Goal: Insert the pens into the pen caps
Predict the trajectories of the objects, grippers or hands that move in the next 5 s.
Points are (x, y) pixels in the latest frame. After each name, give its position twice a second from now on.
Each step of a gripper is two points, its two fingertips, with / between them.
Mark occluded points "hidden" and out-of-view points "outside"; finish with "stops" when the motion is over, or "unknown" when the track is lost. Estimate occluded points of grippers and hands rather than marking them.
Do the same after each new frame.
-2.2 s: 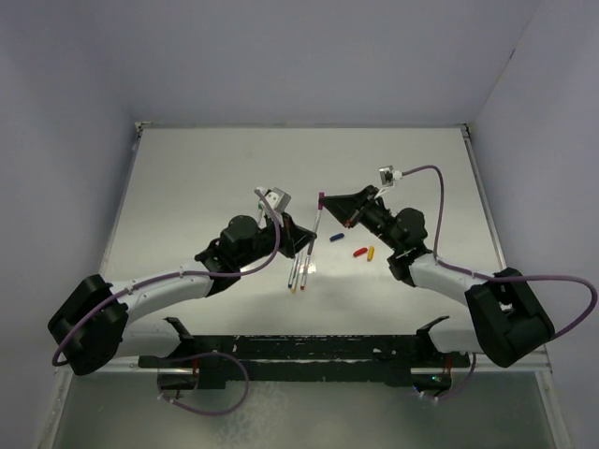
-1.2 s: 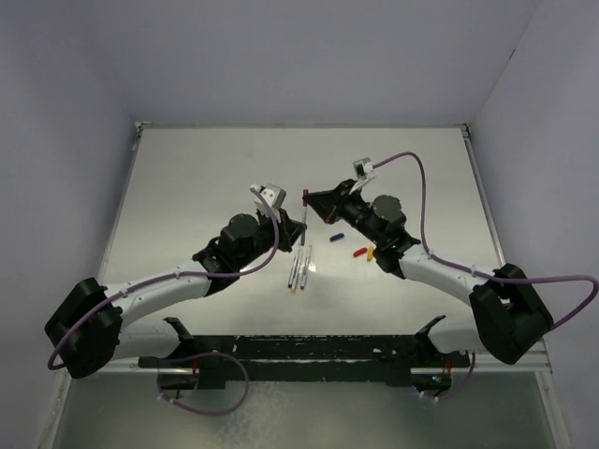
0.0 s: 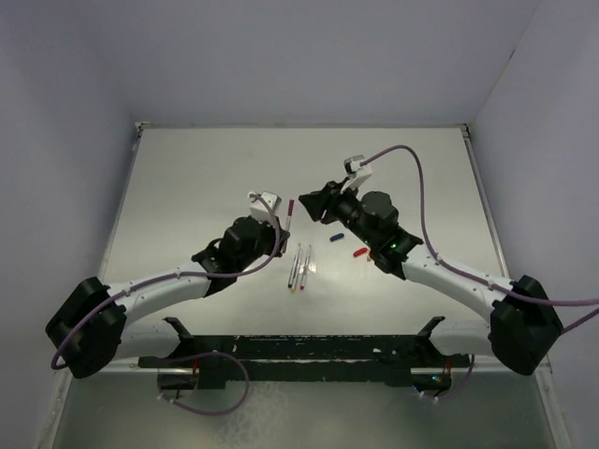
white pen with purple end: (286, 227) (272, 227) (269, 221) stops
purple pen cap: (290, 208) (276, 210) hidden hidden hidden hidden (271, 201) stops
robot's left gripper: (287, 232)/(287, 232) (271, 227)/(271, 227) (268, 221)/(268, 221) (268, 220)/(270, 220) (266, 209)/(271, 210) (274, 221)/(280, 223) (284, 250)/(291, 253) (288, 264)/(295, 267) stops
robot's right gripper: (301, 195)/(310, 192) (331, 200)/(342, 198) (332, 203)/(343, 202) (332, 204)/(342, 203) (332, 204)/(343, 202) (338, 204)/(356, 205) (349, 209)/(367, 211) (348, 211)/(369, 213) stops

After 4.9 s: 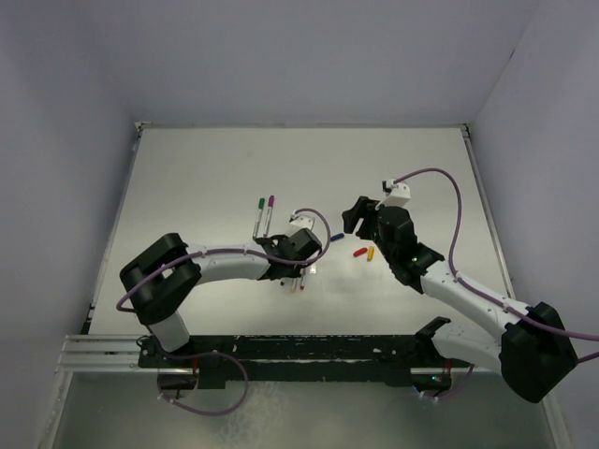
robot's left gripper: (287, 266)/(292, 267) (288, 269)/(288, 269) (278, 272)/(278, 272) (270, 257)/(270, 257) (265, 260)/(265, 260) stops
robot's right gripper: (345, 212)/(366, 215) (345, 217)/(366, 219) (341, 228)/(354, 231) (331, 234)/(343, 237) (327, 230)/(340, 234) (328, 231)/(341, 235) (327, 234)/(340, 238) (326, 228)/(336, 231) (330, 228)/(332, 229) stops

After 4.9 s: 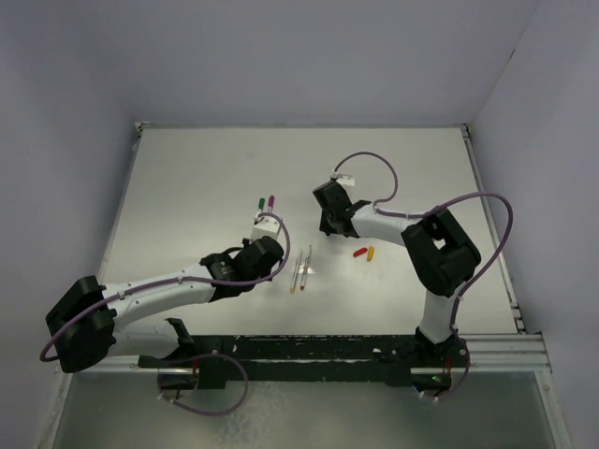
white pen with blue end: hidden hidden hidden (295, 247) (302, 243) (310, 237) (311, 234) (312, 234) (310, 230) (304, 227) (297, 223)
blue pen cap: hidden hidden hidden hidden hidden (332, 194) (328, 195) (327, 195) (322, 198) (312, 201) (303, 199)
robot's left gripper: (265, 261)/(265, 261) (265, 260)/(265, 260) (266, 258)/(266, 258) (285, 253)/(285, 253) (306, 243)/(306, 243) (312, 238)/(312, 238) (313, 236)/(313, 236) (313, 236)/(313, 236) (311, 232)/(311, 232) (305, 228)/(305, 228) (298, 222)/(298, 222)
robot's right gripper: (326, 228)/(330, 229) (327, 230)/(330, 231) (334, 233)/(336, 233) (336, 209)/(338, 209) (337, 200)/(339, 199) (333, 189)/(334, 189) (329, 191)/(330, 190) (328, 191)/(329, 191) (321, 196)/(322, 195) (311, 199)/(312, 198) (300, 197)/(301, 197)

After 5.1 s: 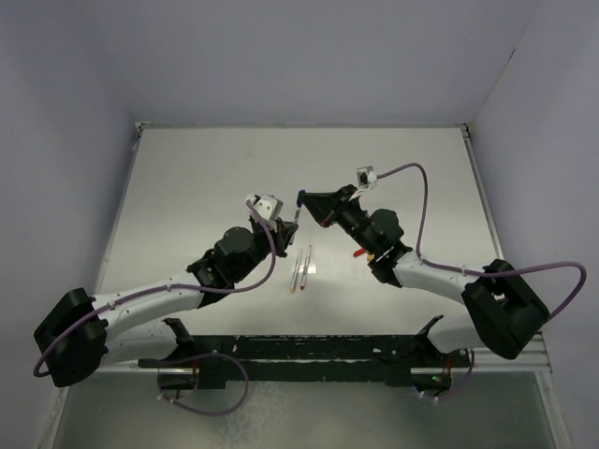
white pen with blue end: (295, 222) (288, 222) (281, 223) hidden hidden (282, 219) stops
blue pen cap: (300, 198) (294, 200) (286, 200) hidden hidden hidden hidden hidden (286, 200) stops
robot's left gripper: (295, 222)/(295, 222) (288, 221)/(288, 221) (284, 221)/(284, 221) (279, 231)/(279, 231) (281, 218)/(281, 218) (283, 220)/(284, 220) (281, 218)/(285, 219) (280, 205)/(285, 205) (287, 250)/(292, 252) (288, 258)/(299, 262) (290, 265)/(302, 270)
robot's right gripper: (299, 198)/(300, 197) (290, 200)/(291, 199) (290, 204)/(294, 203) (311, 195)/(320, 192) (328, 208)/(338, 206) (333, 212)/(343, 211) (327, 218)/(351, 216) (348, 215)/(365, 217) (365, 221)/(378, 226) (367, 228)/(381, 233) (369, 229)/(382, 235)

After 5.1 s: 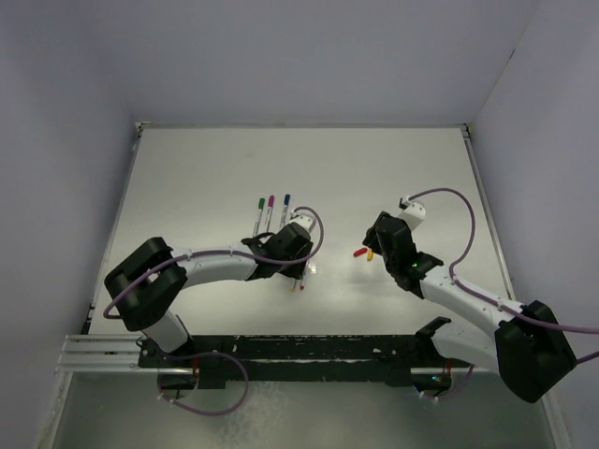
white pen with yellow end: (297, 271) (295, 270) (293, 269) (289, 271) (285, 273) (285, 268) (285, 269) (285, 269) (285, 267) (293, 260) (309, 251)
yellow pen cap: (371, 254) (371, 254) (371, 254) (371, 254) (371, 254) hidden hidden hidden hidden hidden (334, 207)
robot's left gripper: (291, 264)/(303, 269) (288, 266)/(299, 271) (290, 268)/(297, 270) (295, 268)/(295, 268) (289, 268)/(289, 268) (289, 266)/(289, 266) (288, 266)/(288, 266) (288, 267)/(288, 267) (287, 267)/(287, 267) (295, 256)/(295, 256) (314, 247)/(314, 247)
robot's right gripper: (369, 230)/(382, 235) (369, 229)/(382, 235) (368, 229)/(380, 235) (372, 234)/(383, 238) (374, 248)/(382, 251) (368, 251)/(376, 254) (369, 249)/(376, 252) (371, 247)/(373, 247) (371, 241)/(371, 241) (356, 214)/(356, 214) (331, 201)/(331, 201)

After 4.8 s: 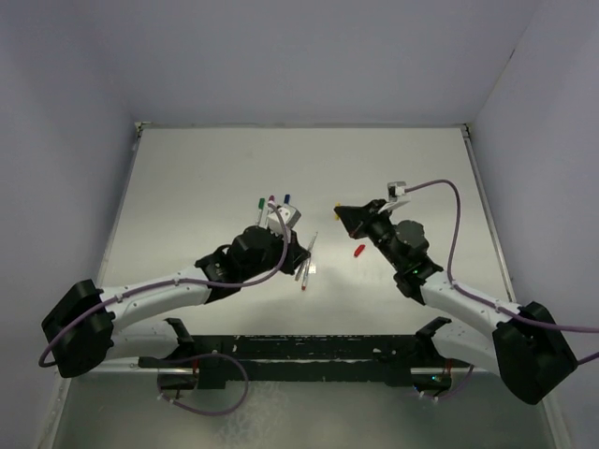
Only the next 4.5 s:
white pen with yellow end: (306, 255) (314, 243) (315, 237) (315, 235) (315, 234) (312, 233) (308, 228) (300, 225) (296, 226) (292, 232)
yellow pen cap: (337, 211) (327, 199) (326, 198) (325, 200) (322, 203) (315, 209) (309, 207) (302, 204) (299, 206) (297, 212)
robot's left gripper: (309, 252)/(309, 252) (317, 240)/(317, 240) (317, 233)/(317, 233) (318, 233)/(318, 233) (317, 231)/(317, 231) (314, 228)/(314, 228) (310, 225)/(310, 225) (302, 219)/(302, 219) (297, 220)/(297, 220) (294, 225)/(294, 225)
robot's right gripper: (338, 207)/(338, 207) (328, 195)/(328, 195) (328, 193)/(328, 193) (326, 195)/(326, 195) (323, 198)/(323, 198) (316, 205)/(316, 205) (309, 206)/(309, 206) (302, 204)/(302, 204) (298, 204)/(298, 204) (320, 201)/(328, 198)

